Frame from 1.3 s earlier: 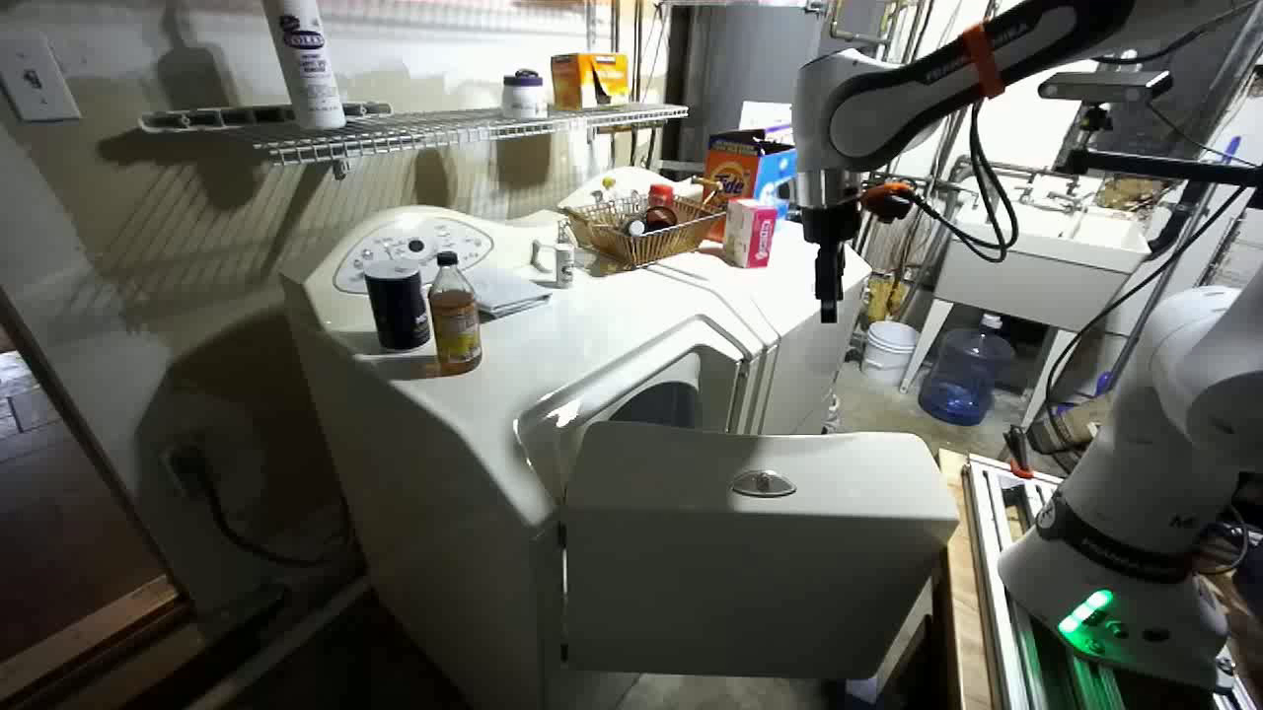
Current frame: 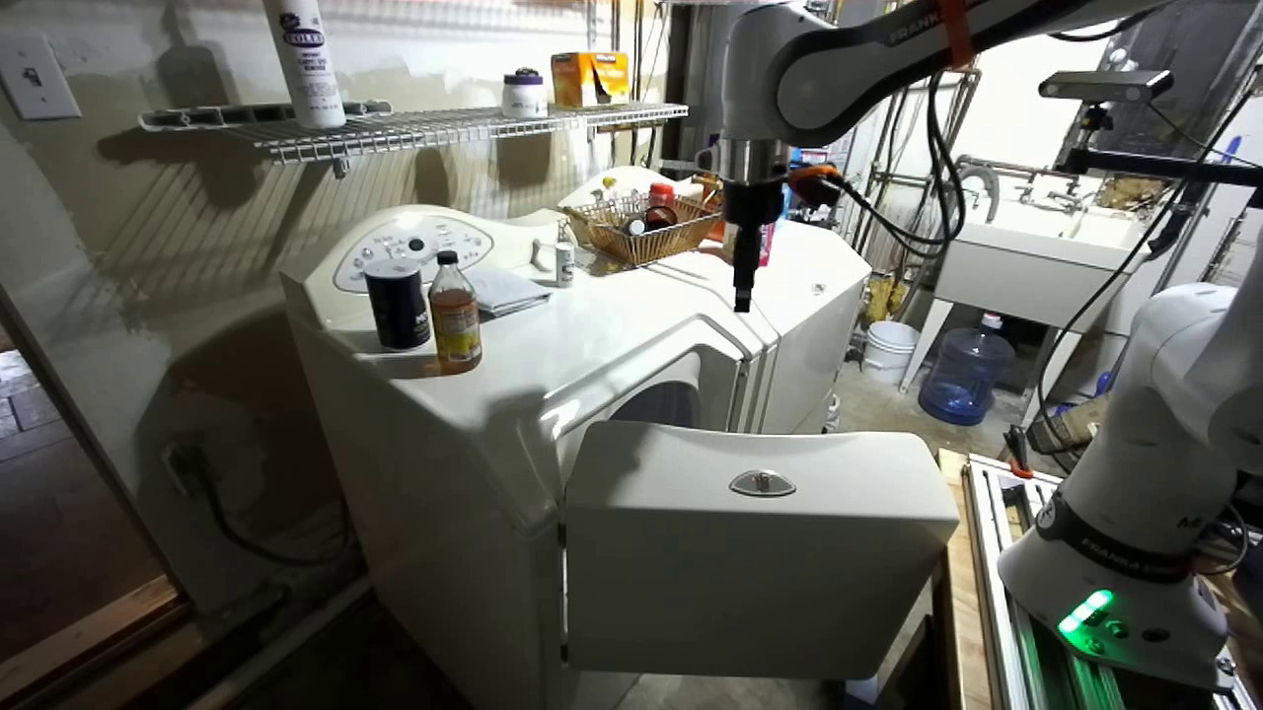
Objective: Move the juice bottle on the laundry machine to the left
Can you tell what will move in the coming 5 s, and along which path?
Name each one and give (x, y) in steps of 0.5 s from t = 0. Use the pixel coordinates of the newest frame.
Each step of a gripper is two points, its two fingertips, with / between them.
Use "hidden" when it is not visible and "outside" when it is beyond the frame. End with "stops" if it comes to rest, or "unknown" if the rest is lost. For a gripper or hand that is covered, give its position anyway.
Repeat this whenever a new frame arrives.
amber juice bottle: (456, 318) (456, 318) (456, 318) (456, 318) (456, 318) (456, 318) (456, 318) (456, 318) (456, 318) (462, 314) (498, 281)
gripper: (748, 287)/(744, 311) (644, 258)/(634, 279) (555, 246)/(534, 263) (495, 242)/(460, 252) (471, 250)/(431, 258) (447, 256)/(420, 261) (461, 253)/(431, 263) (461, 260)/(434, 271) (454, 259)/(435, 267) (458, 259)/(443, 265) (483, 237)/(469, 244)

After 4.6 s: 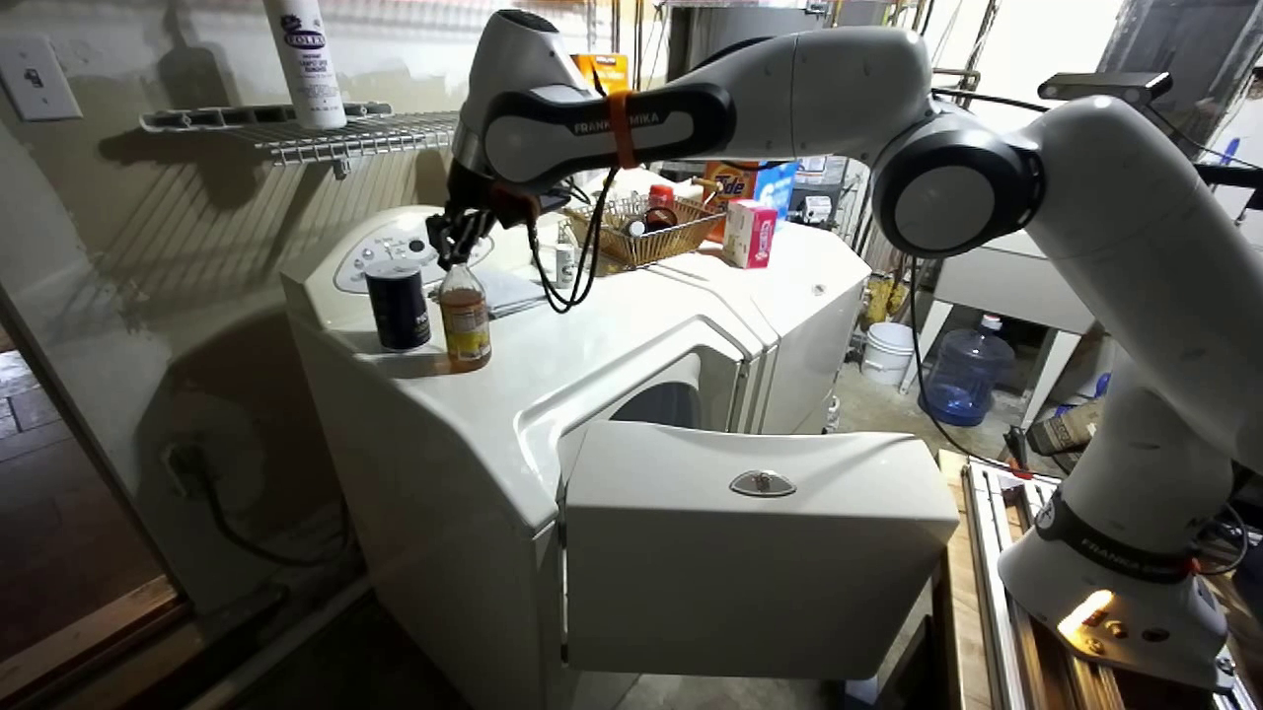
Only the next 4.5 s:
amber juice bottle: (464, 314) (507, 273) (554, 242) (605, 227) (618, 223) (615, 241) stops
gripper: (460, 259)/(445, 265) (492, 226)/(478, 233) (557, 186)/(542, 190) (614, 177)/(599, 177) (629, 176)/(614, 175) (627, 195)/(611, 195) (621, 210)/(606, 210) (625, 198)/(610, 197) (625, 206)/(611, 206) (634, 185)/(603, 185)

